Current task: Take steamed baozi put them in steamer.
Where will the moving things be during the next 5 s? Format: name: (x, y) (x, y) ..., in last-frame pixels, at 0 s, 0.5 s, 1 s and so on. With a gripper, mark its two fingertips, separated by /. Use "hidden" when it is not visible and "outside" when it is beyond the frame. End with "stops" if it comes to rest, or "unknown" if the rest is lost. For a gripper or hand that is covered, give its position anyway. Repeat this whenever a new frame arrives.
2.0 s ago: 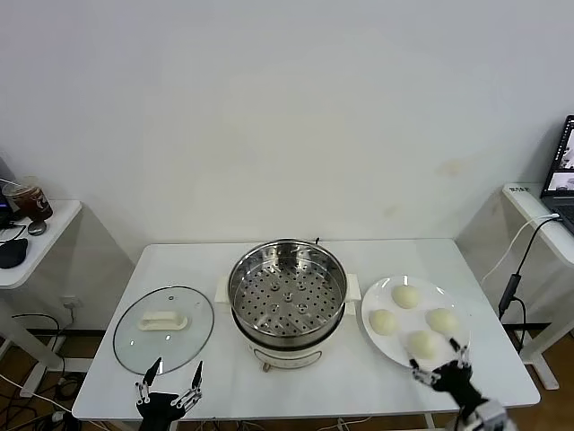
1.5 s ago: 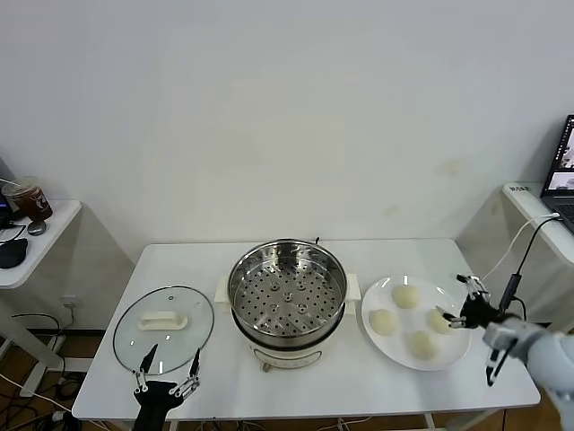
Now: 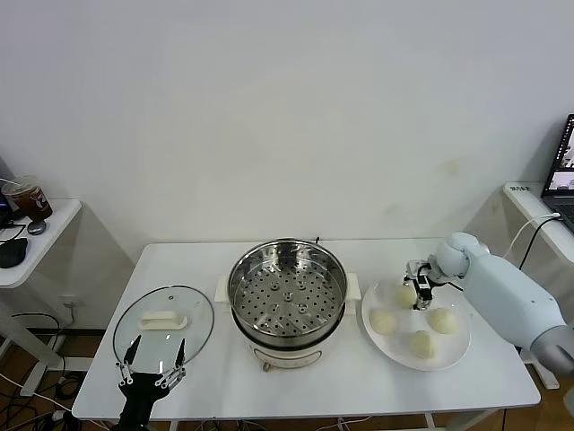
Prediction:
white baozi: (405, 296) (404, 295) (395, 251) (324, 238) (286, 257) (279, 266) (282, 269) stops
robot's left gripper: (138, 336)/(180, 340) (136, 335)/(179, 338) (135, 327)/(178, 331) (123, 318)/(168, 321) (108, 318)/(154, 320) (103, 318)/(150, 320) (101, 318)/(148, 319) (100, 312)/(147, 312) (103, 313)/(149, 314) (97, 312)/(144, 313) (96, 313)/(143, 314)
robot's right gripper: (404, 288)/(409, 310) (404, 285)/(409, 302) (381, 232)/(389, 251) (303, 235)/(320, 251) (269, 260)/(289, 268) (269, 268)/(290, 272) (265, 265)/(297, 270) (308, 241)/(334, 266) (390, 263)/(404, 295) (396, 291)/(407, 322) (381, 305)/(391, 335)

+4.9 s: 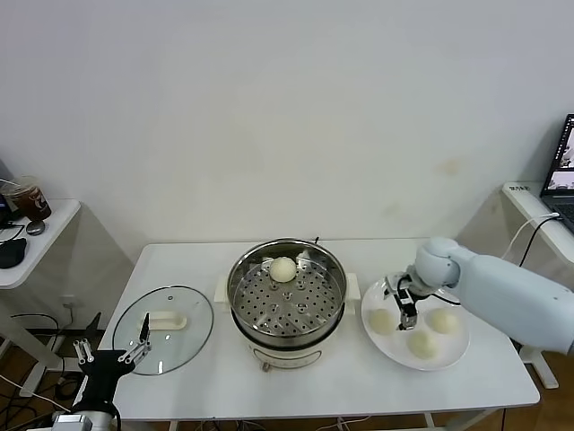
white baozi: (383, 321) (383, 321) (391, 298) (365, 250) (310, 255) (286, 271) (262, 288) (254, 294) stops
robot's left gripper: (96, 313)/(143, 314) (93, 312)/(140, 313) (93, 309)/(141, 310) (101, 302)/(148, 304) (96, 299)/(144, 301) (95, 297)/(144, 299) (94, 297)/(143, 298) (99, 296)/(147, 298) (102, 298)/(150, 300) (100, 300)/(148, 302) (95, 300)/(144, 301)
robot's right gripper: (383, 303)/(394, 333) (378, 312)/(385, 334) (390, 293)/(395, 310) (356, 239)/(360, 259) (288, 256)/(291, 274) (255, 283)/(257, 301) (256, 278)/(259, 308) (329, 255)/(341, 288) (411, 290)/(425, 324) (427, 325)/(439, 358) (420, 329)/(429, 360)

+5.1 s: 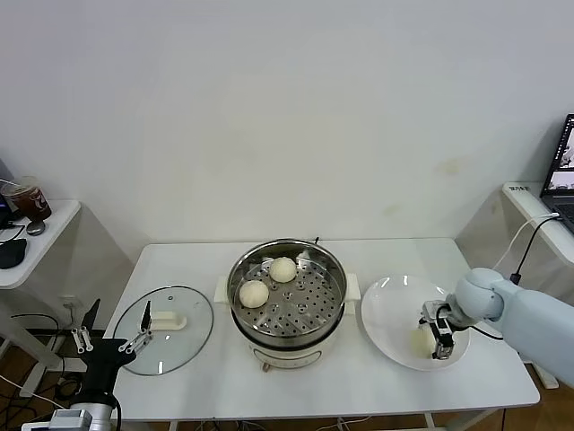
white baozi: (424, 342) (423, 338) (402, 283) (321, 263) (285, 306) (282, 320) stops
robot's left gripper: (95, 300)/(144, 301) (94, 298)/(143, 300) (94, 293)/(144, 295) (90, 293)/(140, 295) (84, 293)/(135, 294) (82, 295)/(133, 295) (81, 293)/(132, 294) (81, 288)/(133, 289) (93, 289)/(142, 292) (93, 294)/(142, 296) (93, 294)/(142, 296)
robot's right gripper: (419, 331)/(428, 359) (422, 329)/(428, 350) (400, 257)/(409, 278) (298, 264)/(317, 280) (268, 311)/(291, 316) (273, 323)/(297, 325) (270, 302)/(306, 308) (328, 243)/(355, 268) (416, 259)/(430, 290) (440, 290)/(451, 321) (437, 306)/(445, 333)

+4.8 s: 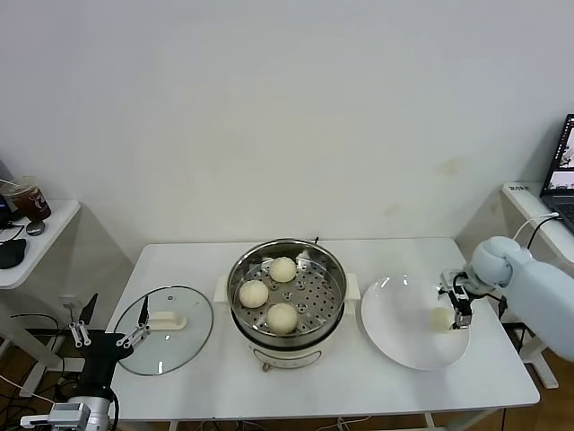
white baozi: (442, 321) (443, 320) (438, 296) (362, 238) (307, 267) (310, 281) (313, 290) stops
robot's left gripper: (92, 294)/(141, 296) (92, 294)/(141, 297) (94, 290)/(143, 293) (106, 288)/(153, 292) (98, 290)/(146, 292) (97, 290)/(145, 293) (95, 288)/(143, 291) (96, 288)/(144, 290) (105, 292)/(153, 295) (96, 297)/(144, 305) (120, 311)/(140, 331)
robot's right gripper: (439, 301)/(448, 331) (438, 313)/(443, 331) (433, 288)/(438, 305) (357, 232)/(363, 251) (308, 264)/(311, 282) (312, 283)/(315, 301) (314, 269)/(317, 301) (324, 247)/(318, 282) (338, 216)/(315, 248) (423, 280)/(386, 294) (501, 312)/(454, 314)

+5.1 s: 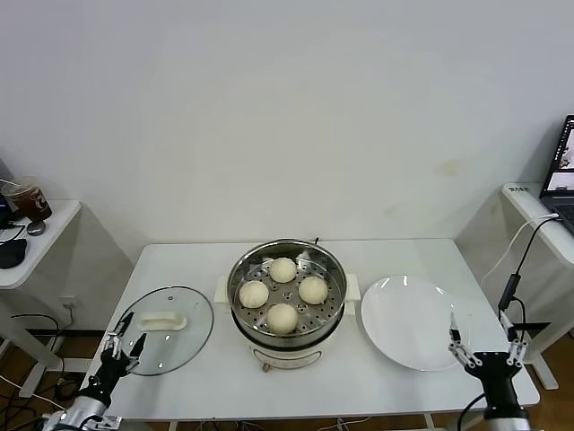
glass lid with cream handle: (163, 330) (163, 329) (162, 329) (151, 327) (147, 321) (187, 304) (227, 286) (270, 282) (283, 286) stops
robot's left gripper: (129, 313)/(143, 334) (146, 306)/(151, 327) (153, 295)/(155, 310) (153, 300)/(154, 303) (124, 293)/(125, 295) (126, 258)/(129, 261) (199, 245)/(201, 249) (257, 244)/(258, 247) (274, 249)/(274, 252) (280, 252)/(280, 255) (279, 249)/(280, 258)
robot's right gripper: (509, 315)/(460, 314) (526, 323)/(475, 319) (522, 327)/(472, 323) (516, 327)/(466, 324) (502, 326)/(455, 326) (478, 329)/(434, 330) (466, 334)/(424, 336) (465, 337)/(423, 339) (464, 337)/(422, 339) (460, 338)/(419, 341) (458, 338)/(417, 341)

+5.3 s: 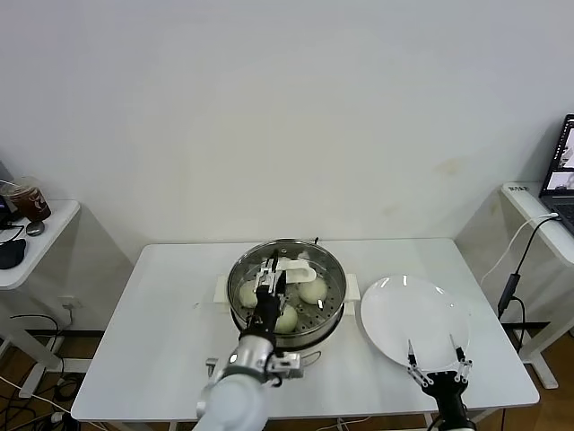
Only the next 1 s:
robot's left gripper: (277, 251)/(283, 270) (222, 294)/(261, 316) (159, 355)/(203, 358)
robot's right gripper: (457, 337)/(416, 341) (452, 338)/(412, 341) (421, 354)/(383, 360)

